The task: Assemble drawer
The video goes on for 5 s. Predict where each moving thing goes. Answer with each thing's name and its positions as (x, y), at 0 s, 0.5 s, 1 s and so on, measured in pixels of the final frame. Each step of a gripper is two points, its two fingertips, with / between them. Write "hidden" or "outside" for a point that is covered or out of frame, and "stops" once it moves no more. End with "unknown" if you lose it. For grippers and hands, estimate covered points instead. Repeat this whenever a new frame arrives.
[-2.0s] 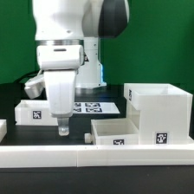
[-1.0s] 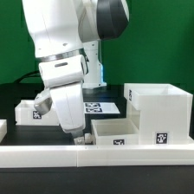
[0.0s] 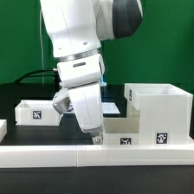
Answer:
white drawer with knob: (122, 134) (126, 134) (131, 135) (136, 135) (142, 134) (149, 134) stops
gripper: (98, 143)/(96, 130) (98, 143)/(96, 131) (108, 142)/(103, 132) (111, 143)/(106, 132) (127, 142)/(119, 131) (119, 142)/(112, 131) (83, 130)/(81, 122) (62, 118)/(65, 111) (59, 120)/(68, 112) (48, 116)/(68, 109) (40, 111)/(67, 106)

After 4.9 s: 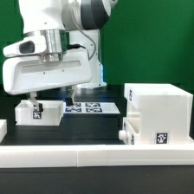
white drawer with knob: (39, 112) (39, 112) (39, 112) (39, 112) (39, 112) (38, 113) (38, 113) (37, 113) (50, 111) (60, 106) (66, 107)
gripper: (40, 111)/(66, 106) (40, 111)/(68, 106) (41, 104)/(69, 102) (41, 105)/(68, 104) (44, 109)/(70, 108) (43, 116)/(68, 115) (45, 116)/(67, 115) (55, 116)/(58, 116) (67, 113)/(69, 113) (77, 106)/(78, 106) (77, 106)/(79, 106)

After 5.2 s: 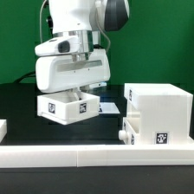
white drawer with knob: (69, 107) (79, 106) (86, 106) (91, 108) (95, 110) (101, 112) (108, 114) (108, 114) (107, 114) (109, 115) (112, 115)
gripper: (79, 106)/(80, 106) (80, 105)/(81, 105) (81, 106)/(81, 106) (83, 108)/(83, 108) (88, 109)/(88, 109) (89, 109)/(89, 109) (96, 112)/(96, 111) (96, 112)/(96, 111) (94, 111)/(94, 110) (96, 112)/(96, 111) (98, 112)/(97, 112)

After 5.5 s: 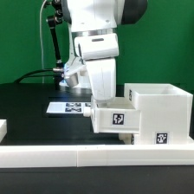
white drawer with knob: (115, 115) (117, 116) (118, 116) (120, 116) (120, 116) (120, 116) (120, 116) (120, 116) (120, 116) (126, 116) (136, 115)
gripper: (103, 113)/(102, 112) (102, 113)/(102, 112) (106, 115)/(105, 114) (106, 115)/(106, 114) (108, 114)/(107, 105) (99, 92)/(98, 85) (87, 95)/(87, 87) (79, 114)/(78, 104) (86, 125)/(82, 113) (98, 124)/(94, 112) (113, 124)/(107, 111)

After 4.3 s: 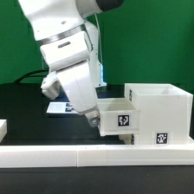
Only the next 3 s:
white drawer with knob: (120, 116) (134, 115) (140, 115) (143, 115) (144, 115) (146, 115) (150, 115)
gripper: (94, 124)/(90, 112) (109, 124)/(104, 111) (113, 126)/(107, 113) (116, 127)/(109, 115) (114, 122)/(109, 112) (121, 121)/(115, 111) (127, 124)/(119, 114)

